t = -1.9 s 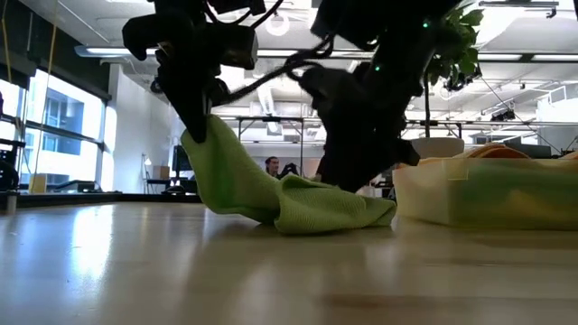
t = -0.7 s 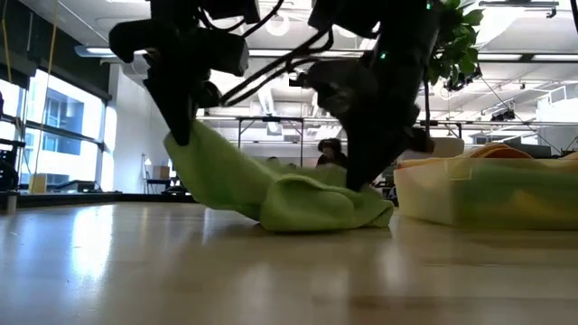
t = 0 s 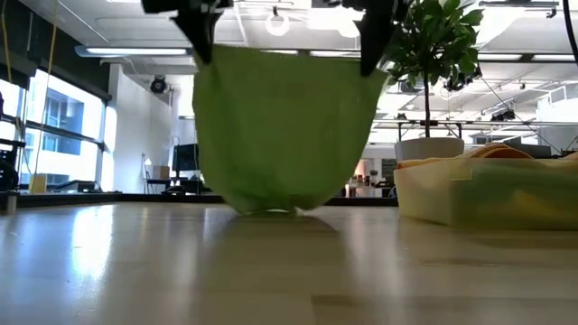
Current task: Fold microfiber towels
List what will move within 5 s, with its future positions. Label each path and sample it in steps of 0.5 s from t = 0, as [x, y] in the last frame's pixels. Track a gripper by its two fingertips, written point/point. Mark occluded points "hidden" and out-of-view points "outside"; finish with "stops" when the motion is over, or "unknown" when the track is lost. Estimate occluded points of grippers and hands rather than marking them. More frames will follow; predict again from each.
green microfiber towel: [284, 125] [274, 116] [269, 101] [278, 116] [257, 172] [235, 180] [224, 192] [225, 198] [225, 204] [226, 210] [228, 211]
robot's left gripper: [204, 63]/[204, 63] [201, 29]/[201, 29] [213, 31]/[213, 31] [199, 57]/[199, 57] [111, 127]/[111, 127] [135, 139]/[135, 139] [141, 169]/[141, 169] [149, 183]/[149, 183] [151, 183]/[150, 184] [126, 183]/[121, 182] [142, 201]/[134, 201]
robot's right gripper: [364, 77]/[364, 77] [360, 52]/[360, 52] [351, 49]/[351, 49] [356, 80]/[356, 80] [397, 154]/[397, 154] [348, 157]/[348, 157] [325, 172]/[325, 172] [324, 188]/[324, 188] [325, 188]/[324, 186] [322, 187]/[323, 187] [339, 219]/[340, 217]

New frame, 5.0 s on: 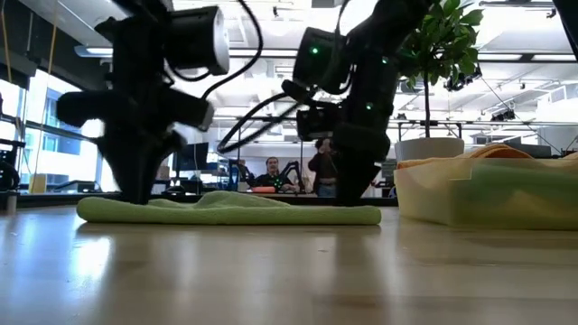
green microfiber towel: [228, 211] [217, 213] [213, 213] [221, 213] [242, 213] [262, 212] [302, 205] [326, 189] [304, 184] [290, 192] [280, 203]
robot's left gripper: [142, 201]/[134, 201] [93, 216]/[86, 214] [149, 180]/[145, 176] [185, 133]/[182, 126] [209, 103]/[207, 94] [218, 69]/[216, 57] [215, 49]/[212, 38] [203, 38]/[200, 32] [204, 5]/outside outside outside
robot's right gripper: [339, 219]/[340, 217] [343, 220]/[342, 217] [320, 175]/[327, 177] [322, 198]/[336, 202] [319, 217]/[332, 220] [331, 223]/[331, 223] [360, 189]/[361, 189] [351, 147]/[351, 147] [293, 131]/[293, 131] [252, 165]/[257, 166] [245, 162]/[258, 165]

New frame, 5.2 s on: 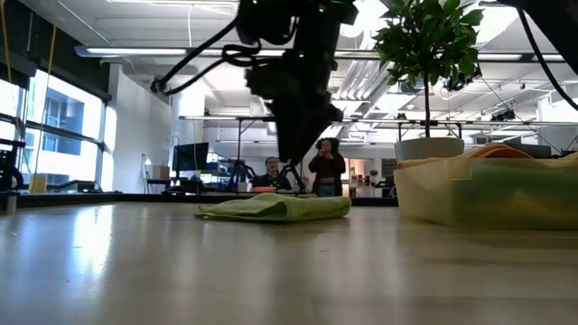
green microfiber towel: [275, 208] [275, 208] [275, 208] [275, 208] [282, 206] [275, 206] [275, 206] [275, 206] [275, 206] [284, 205] [337, 183]
robot's right gripper: [281, 163]/[291, 164] [280, 170]/[291, 177] [268, 166]/[263, 170] [283, 203]/[273, 201] [287, 211]/[305, 216] [259, 161]/[271, 167] [281, 187]/[289, 192] [284, 201]/[292, 206] [282, 208]/[289, 211] [293, 215]/[294, 215] [326, 181]/[326, 181]

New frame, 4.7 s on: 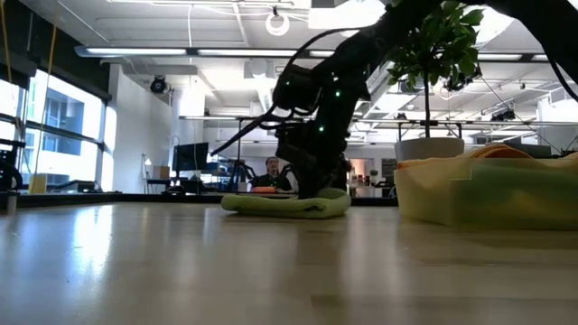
green microfiber towel: [288, 205] [370, 168] [448, 132] [479, 129] [515, 140] [515, 144] stops
robot's right gripper: [299, 209]/[300, 209] [352, 163]/[352, 163] [457, 120]/[457, 120] [495, 121]/[495, 121] [540, 136]/[541, 135] [538, 130]/[549, 122] [503, 88]/[514, 89] [461, 41]/[464, 55] [455, 61]/[454, 80] [451, 55]/[446, 74] [447, 72]/[445, 88]

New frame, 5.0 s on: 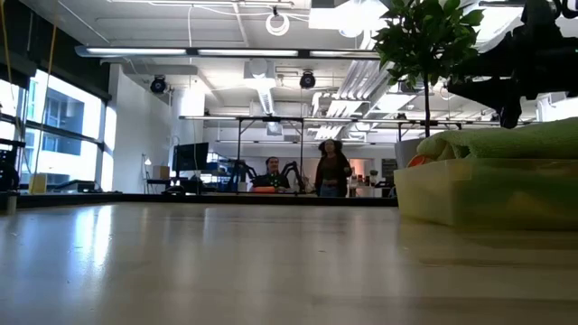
robot's left gripper: outside [250, 12]/[251, 2] [222, 31]/[217, 18] [178, 54]/[171, 44] [176, 59]/[170, 49] [163, 57]/[158, 48] [150, 45]/[144, 35] [145, 23]/[138, 12] stops

